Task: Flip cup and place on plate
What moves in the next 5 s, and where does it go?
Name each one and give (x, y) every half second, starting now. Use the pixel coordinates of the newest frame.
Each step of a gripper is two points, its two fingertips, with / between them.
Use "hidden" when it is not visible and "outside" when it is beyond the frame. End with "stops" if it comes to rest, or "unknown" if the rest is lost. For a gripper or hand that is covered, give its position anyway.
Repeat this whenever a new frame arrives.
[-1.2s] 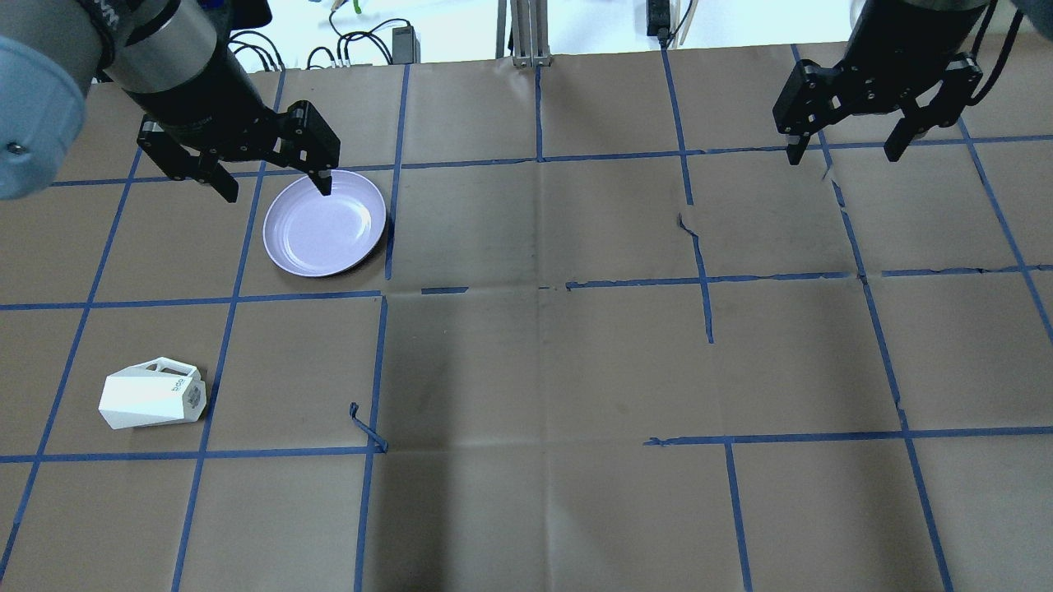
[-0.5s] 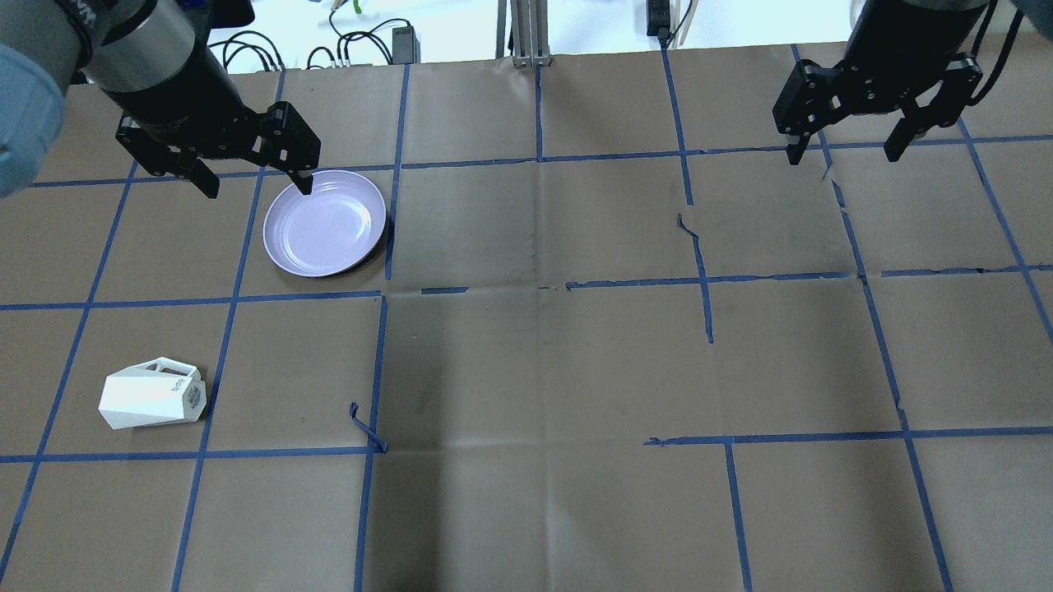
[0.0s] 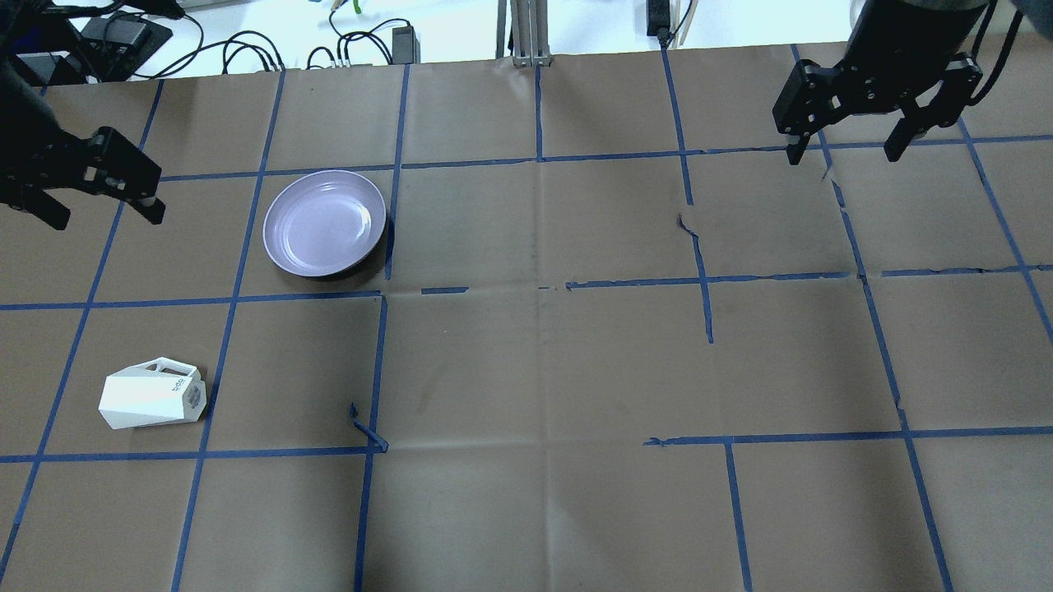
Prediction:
white faceted cup: (153, 395) (153, 395) (153, 395) (153, 395) (153, 395) (153, 395) (153, 395) (153, 392) (150, 382) (140, 348) (132, 322)
robot's left gripper: (75, 217)/(163, 212) outside outside outside (1, 363)/(25, 363) (54, 368)/(63, 367) (113, 382)/(109, 378) (142, 391)/(135, 386) (144, 379)/(142, 377) (124, 347)/(124, 346) (144, 292)/(146, 291)

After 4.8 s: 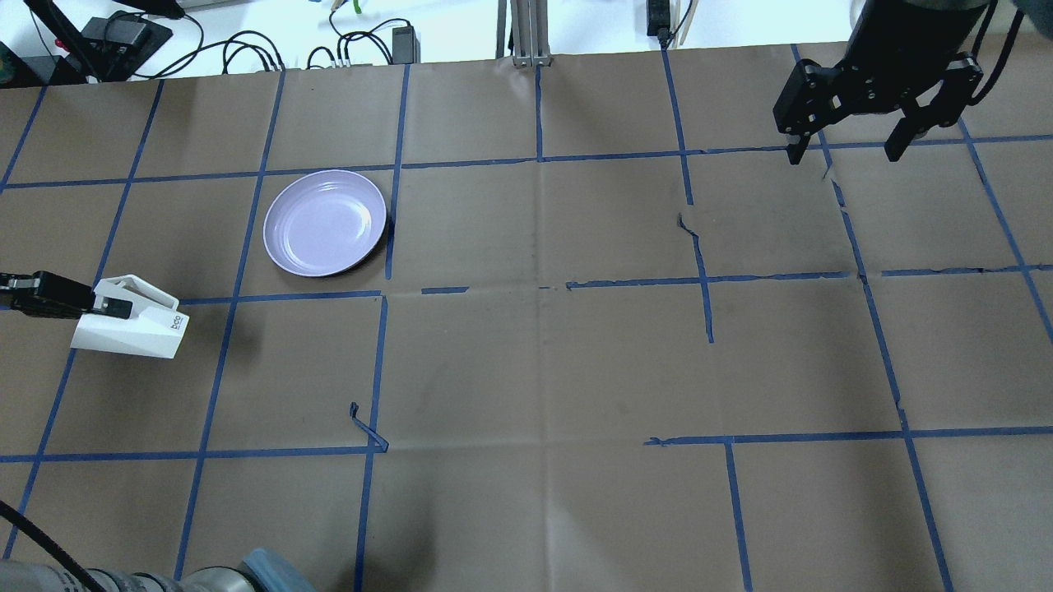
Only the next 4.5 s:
white faceted cup: (132, 322) (162, 277) (225, 227) (278, 213) (311, 217) (322, 219) stops
robot's left gripper: (130, 312)/(132, 311) (171, 265)/(173, 265) (240, 222)/(244, 223) (305, 210)/(308, 211) (335, 217)/(339, 219) (320, 208)/(350, 224) (294, 188)/(347, 206) (284, 160)/(351, 167) (271, 154)/(349, 160) (273, 173)/(355, 179)

